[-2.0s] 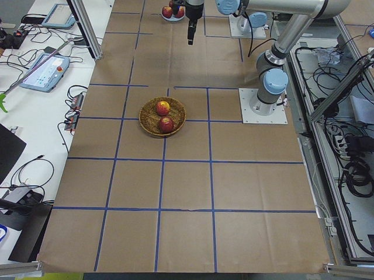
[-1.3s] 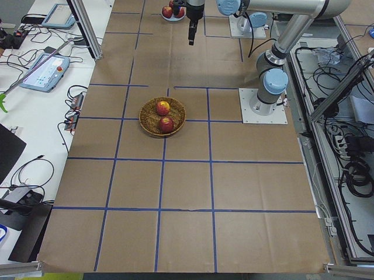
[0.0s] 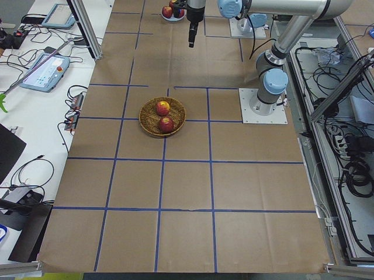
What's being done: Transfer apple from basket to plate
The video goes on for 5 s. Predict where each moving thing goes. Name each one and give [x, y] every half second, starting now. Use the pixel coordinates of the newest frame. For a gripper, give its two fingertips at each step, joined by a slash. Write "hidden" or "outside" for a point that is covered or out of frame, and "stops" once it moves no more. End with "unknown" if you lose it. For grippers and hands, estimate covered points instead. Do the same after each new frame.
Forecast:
red and yellow apple: [163, 108] [163, 108] [163, 108] [163, 108] [163, 108] [163, 108] [162, 107] [161, 106] [159, 105] [160, 88] [161, 68]
robot's left gripper: [191, 48]/[194, 37] [185, 66]/[189, 55] [172, 87]/[177, 75] [162, 98]/[167, 87] [161, 109]/[165, 98] [161, 112]/[165, 101] [161, 115]/[165, 103] [160, 116]/[163, 106] [157, 111]/[159, 105] [153, 84]/[154, 78] [158, 64]/[158, 58]

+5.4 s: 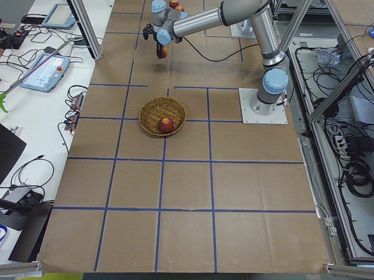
red and yellow apple: [162, 52] [165, 53] [167, 53] stops
robot's left gripper: [161, 58]/[161, 53] [164, 59]/[165, 54] [166, 60]/[167, 55] [168, 60]/[169, 55] [168, 60]/[169, 51] [166, 50]/[167, 40] [171, 38]/[172, 28] [181, 41]/[183, 29] [180, 51]/[183, 39] stops
robot's right gripper: outside outside outside outside outside outside outside outside [168, 6]/outside [162, 34]/[164, 25] [164, 49]/[166, 40]

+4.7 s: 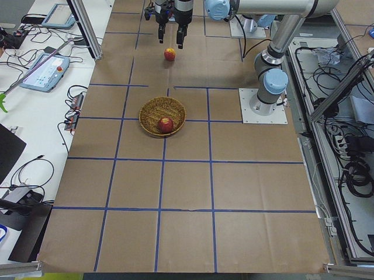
red and yellow apple: [169, 54] [169, 54] [169, 54] [169, 53] [167, 35] [165, 17] hidden hidden hidden hidden hidden
robot's right gripper: [162, 41]/[164, 32] [165, 51]/[167, 43] [167, 56]/[169, 48] [169, 59]/[171, 50] [168, 55]/[168, 50] [165, 30]/[166, 25] [168, 2]/outside outside outside [174, 4]/outside [174, 2]/outside

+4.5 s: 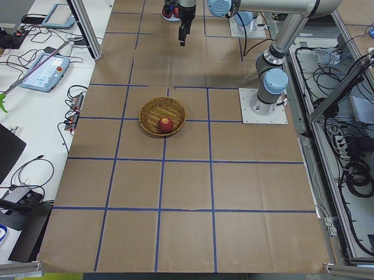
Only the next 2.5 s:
robot's right gripper: [174, 4]/outside [174, 2]/outside outside outside outside outside

